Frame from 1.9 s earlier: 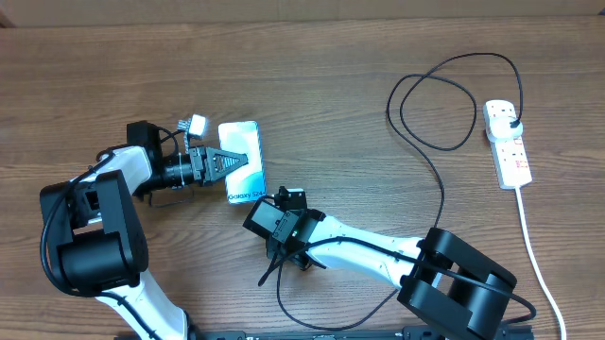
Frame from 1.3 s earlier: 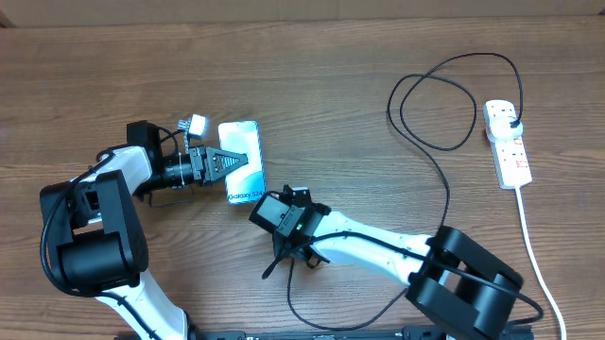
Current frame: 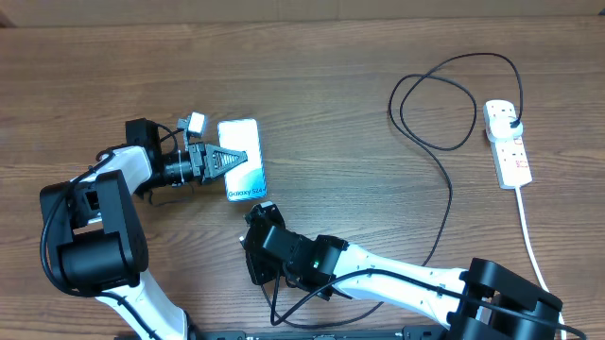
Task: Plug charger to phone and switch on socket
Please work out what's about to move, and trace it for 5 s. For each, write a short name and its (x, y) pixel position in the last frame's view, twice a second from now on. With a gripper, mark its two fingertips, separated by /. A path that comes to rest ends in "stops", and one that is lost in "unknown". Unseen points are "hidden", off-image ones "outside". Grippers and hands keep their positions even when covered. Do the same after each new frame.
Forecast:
black charger cable plug: (244, 244) (249, 233) (251, 231) (250, 228) (248, 213) (248, 208) stops
robot's right gripper: (252, 256)/(252, 256) (257, 244)/(257, 244) (257, 244)/(257, 244) (257, 244)/(257, 244) (252, 224)/(252, 224) (255, 214)/(255, 214) (250, 223)/(250, 223) (252, 220)/(252, 220) (253, 218)/(253, 218) stops

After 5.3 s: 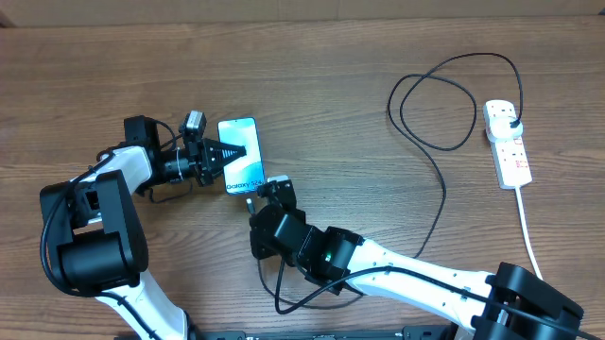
black charger cable plug: (251, 207) (249, 207) (253, 198) (246, 207) (246, 207) (247, 204) (248, 202) (249, 199) (248, 198) stops
robot's right gripper: (256, 221)/(256, 221) (253, 220)/(253, 220) (257, 211)/(257, 211) (251, 220)/(251, 220) (251, 220)/(251, 220) (254, 216)/(254, 216) (256, 211)/(256, 211) (251, 210)/(251, 210) (249, 207)/(249, 207) (249, 205)/(249, 205) (248, 201)/(248, 201)

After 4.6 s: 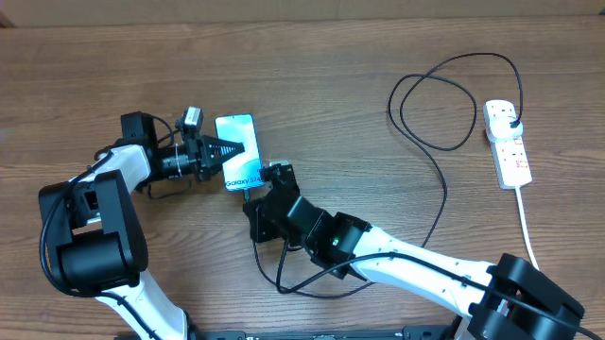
Galaxy smartphone: (240, 152) (238, 149) (238, 149) (241, 155) (241, 155) (251, 156) (270, 162) (280, 166) (279, 164) (280, 162) (278, 159)
black charger cable plug: (247, 195) (246, 193) (246, 193) (248, 197) (248, 197) (255, 200) (269, 207) (278, 211) stops
robot's left gripper: (243, 148)/(243, 148) (242, 146)/(242, 146) (242, 146)/(242, 146) (245, 150)/(245, 150) (245, 150)/(245, 150) (257, 152)/(257, 152) (284, 163)/(284, 163) (285, 162)/(285, 162) (284, 160)/(284, 159) (284, 159)/(284, 159) (285, 165)/(283, 151)
robot's right gripper: (249, 204)/(249, 204) (248, 201)/(248, 201) (248, 201)/(249, 201) (243, 195)/(276, 191) (266, 178)/(299, 179) (298, 167)/(323, 172) (291, 185)/(309, 185) (289, 195)/(299, 194) (278, 198)/(280, 197) (277, 190)/(279, 190) (276, 185)/(276, 185)

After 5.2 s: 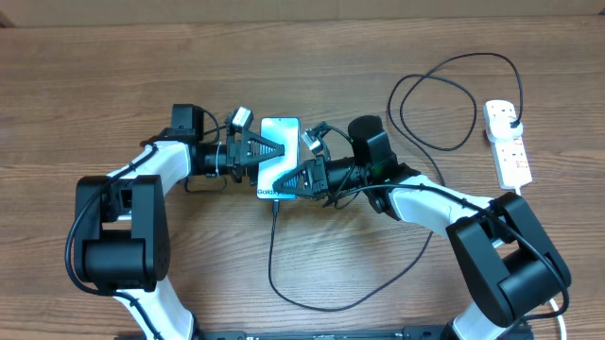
Galaxy smartphone: (278, 158) (289, 175) (289, 192) (287, 185) (286, 177) (297, 178) (322, 176) stops
black charger cable plug: (276, 206) (285, 212) (290, 220) (289, 221) (289, 220) (294, 221) (313, 217) (318, 216) (319, 214) (315, 212) (313, 212)
robot's left gripper: (286, 166)/(283, 149) (284, 167)/(285, 151) (262, 162)/(265, 143) (239, 167)/(253, 146) (231, 170)/(250, 149) (226, 169)/(247, 148) (178, 162)/(213, 144) (171, 163)/(207, 146) stops
robot's right gripper: (277, 186)/(277, 186) (286, 195)/(286, 195) (290, 208)/(290, 208) (288, 205)/(288, 205) (287, 201)/(287, 201) (297, 206)/(297, 206) (318, 200)/(320, 200) (320, 197)/(328, 199) (322, 195)/(330, 197) (324, 190)/(335, 193) (326, 189)/(337, 192)

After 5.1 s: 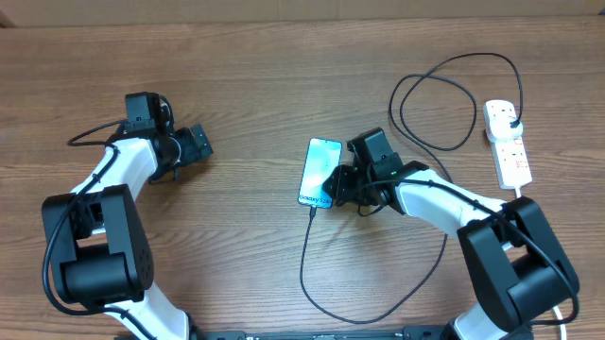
robot's right gripper: (327, 187)/(341, 190) (321, 176)/(357, 185) (372, 151)/(415, 168) (476, 130)/(514, 161) (525, 137)/(554, 175) (533, 134)/(558, 171) (523, 142)/(547, 178) (519, 143)/(543, 179) (518, 144)/(543, 179) (516, 145)/(541, 181) (509, 139)/(539, 173)

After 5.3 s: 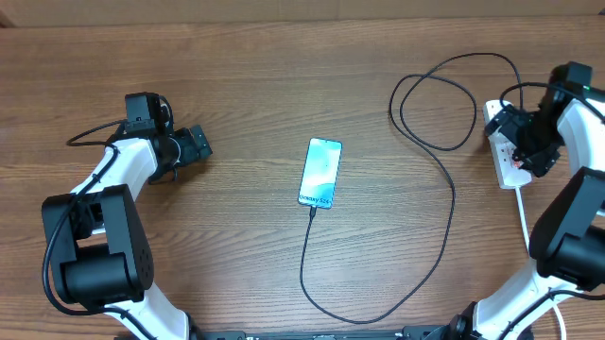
robot's left gripper: (169, 164)/(205, 146) (169, 164)/(205, 146) (169, 164)/(205, 146) (169, 164)/(205, 146) (169, 164)/(206, 146) (170, 164)/(206, 146) (169, 164)/(205, 146) (169, 164)/(205, 146) (169, 168)/(206, 150) (161, 153)/(199, 135) (157, 147)/(196, 129)

